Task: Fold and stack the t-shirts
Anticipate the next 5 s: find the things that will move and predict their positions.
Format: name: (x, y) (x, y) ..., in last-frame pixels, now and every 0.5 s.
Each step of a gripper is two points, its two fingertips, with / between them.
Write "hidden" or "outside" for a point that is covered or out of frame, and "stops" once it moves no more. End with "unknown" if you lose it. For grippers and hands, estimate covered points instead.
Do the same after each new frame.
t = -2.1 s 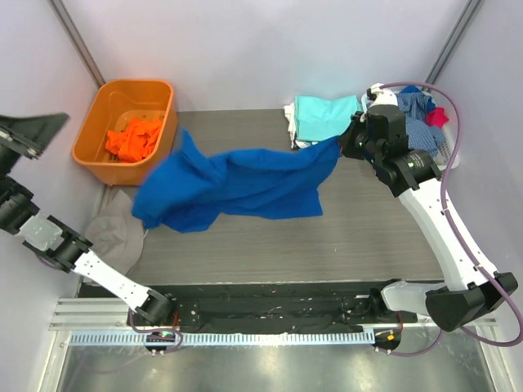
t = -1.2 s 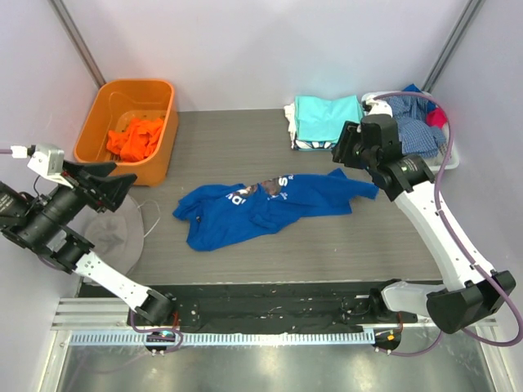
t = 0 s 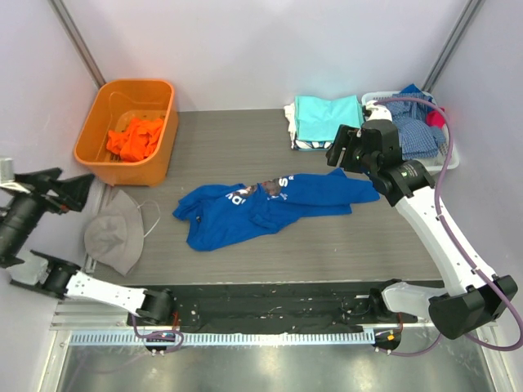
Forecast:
robot's left gripper: (62, 167)/(93, 173) (1, 195)/(54, 189) (109, 167)/(151, 174) (172, 152)/(210, 164) (177, 182)/(206, 184) (186, 191)/(213, 192) (191, 199)/(216, 198) (224, 208)/(248, 209) (230, 214)/(253, 214) (241, 211)/(263, 212) (245, 215)/(262, 215)
robot's right gripper: (329, 153)/(351, 157) (327, 153)/(349, 157) (328, 153)/(350, 157) (330, 156)/(352, 160) (330, 163)/(352, 168) (323, 192)/(342, 196) (317, 194)/(338, 199) (333, 200)/(354, 207) (334, 199)/(354, 206) (336, 199)/(356, 206) (338, 200)/(359, 207)

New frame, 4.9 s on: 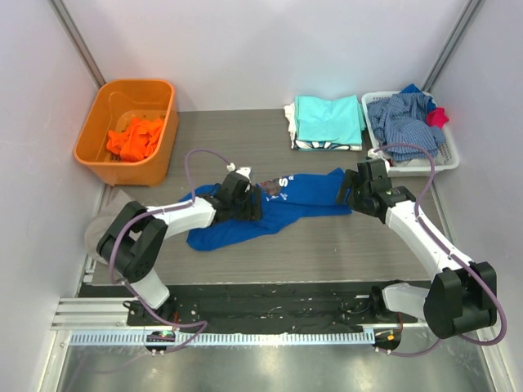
robot's left gripper: (244, 214)/(262, 215) (256, 212)/(257, 212) (239, 172)/(239, 172) (231, 198)/(232, 199) (215, 201)/(242, 205) (192, 216)/(217, 214) (200, 218)/(222, 215) (202, 221)/(223, 218) (200, 220)/(217, 217) (209, 220)/(212, 220) (206, 193)/(206, 193)

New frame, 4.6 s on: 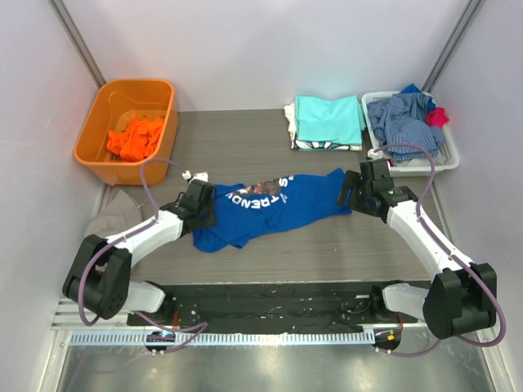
blue printed t-shirt: (266, 207) (262, 205) (258, 204) (257, 204) stops
robot's left gripper: (211, 219)/(211, 219) (197, 190)/(197, 190) (172, 193)/(172, 193) (171, 194)/(172, 193) (173, 194)/(173, 193) (173, 194)/(174, 194) stops
robot's right gripper: (338, 201)/(359, 208) (345, 200)/(365, 209) (346, 206)/(366, 216) (345, 217)/(364, 227) (344, 214)/(363, 224) (345, 208)/(361, 216) (343, 201)/(361, 210) (346, 203)/(365, 212) (347, 200)/(365, 209) (348, 194)/(358, 198) (348, 194)/(349, 195)

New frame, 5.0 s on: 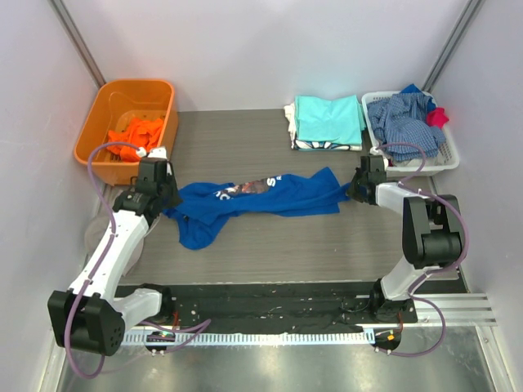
blue printed t-shirt: (254, 202) (253, 202) (278, 194) (284, 182) (276, 150) (278, 151) (271, 176) (269, 181) (266, 188) (264, 193) (265, 188)
robot's left gripper: (175, 198)/(176, 197) (172, 193)/(172, 193) (149, 170)/(149, 170) (168, 158)/(169, 158) (169, 70)/(170, 70) (169, 167)/(170, 167) (177, 211)/(177, 211) (175, 220)/(176, 220) (177, 232)/(178, 232) (179, 227)/(179, 227) (177, 200)/(177, 200)
robot's right gripper: (348, 195)/(349, 195) (355, 178)/(355, 178) (400, 140)/(400, 140) (389, 140)/(389, 140) (398, 51)/(398, 51) (378, 163)/(378, 163) (364, 205)/(364, 205) (359, 226)/(359, 226) (362, 236)/(362, 236) (362, 233)/(362, 233) (368, 226)/(368, 226)

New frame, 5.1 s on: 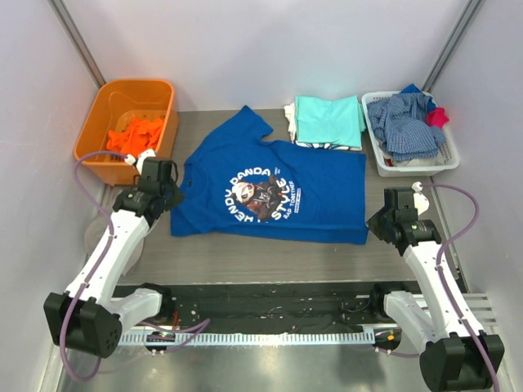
robot's left gripper: (177, 197)/(178, 197) (184, 173)/(184, 173) (188, 166)/(188, 166) (191, 164)/(191, 164) (193, 160)/(194, 160) (171, 146)/(197, 134) (162, 200)/(186, 184) (158, 204)/(183, 188) (154, 206)/(180, 190) (150, 211)/(175, 194) (149, 213)/(174, 196)
robot's right gripper: (370, 226)/(370, 226) (369, 227)/(369, 227) (370, 221)/(370, 221) (369, 217)/(369, 217) (368, 213)/(368, 213) (365, 187)/(385, 204) (316, 184)/(340, 190) (256, 176)/(275, 168) (211, 193)/(224, 176) (210, 205)/(219, 190) (213, 208)/(221, 195)

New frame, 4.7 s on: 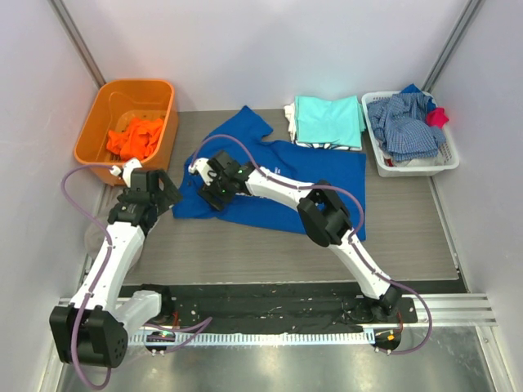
robot's left gripper: (149, 211)/(174, 195) (149, 213)/(174, 197) (149, 213)/(175, 197) (149, 213)/(174, 197) (148, 213)/(174, 197) (149, 214)/(174, 197) (148, 213)/(173, 196) (149, 213)/(174, 197) (149, 214)/(174, 197) (159, 215)/(183, 198) (162, 212)/(184, 194)
robot's right gripper: (213, 209)/(222, 195) (213, 208)/(222, 194) (212, 205)/(221, 190) (210, 200)/(218, 188) (214, 194)/(214, 194) (219, 187)/(219, 187) (232, 172)/(232, 172) (237, 167)/(237, 167) (244, 169)/(246, 167) (259, 174)/(279, 163) (292, 218)/(315, 213)

